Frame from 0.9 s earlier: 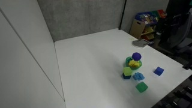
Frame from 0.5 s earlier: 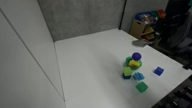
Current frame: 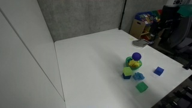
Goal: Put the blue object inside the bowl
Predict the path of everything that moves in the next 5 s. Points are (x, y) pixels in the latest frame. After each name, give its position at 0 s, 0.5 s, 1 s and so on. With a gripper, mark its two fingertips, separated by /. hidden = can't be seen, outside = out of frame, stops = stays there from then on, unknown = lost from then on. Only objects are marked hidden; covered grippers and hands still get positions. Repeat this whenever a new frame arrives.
light blue knobbly toy: (139, 76) (139, 76) (139, 76) (139, 76) (139, 76) (139, 76) (139, 76) (139, 76) (138, 76) (136, 75) (137, 69)
gripper: (166, 38)/(153, 41) (159, 49)/(147, 50) (152, 60)/(141, 60) (151, 63)/(141, 63) (151, 66)/(141, 65) (150, 70)/(139, 69) (146, 74)/(136, 72) (143, 75)/(134, 73) (141, 76)/(133, 75) (138, 74)/(133, 73) (137, 70)/(134, 69)

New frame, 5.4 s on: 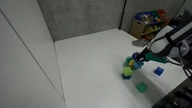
gripper: (139, 63)/(136, 62) (143, 59)/(139, 58) (142, 60)/(138, 59) (140, 60)/(136, 60) (142, 58)/(134, 57) (143, 56)/(134, 54) (146, 54)/(137, 53) (156, 56)/(146, 57) (169, 48)/(158, 49) (189, 30)/(177, 33) outside/(187, 28)

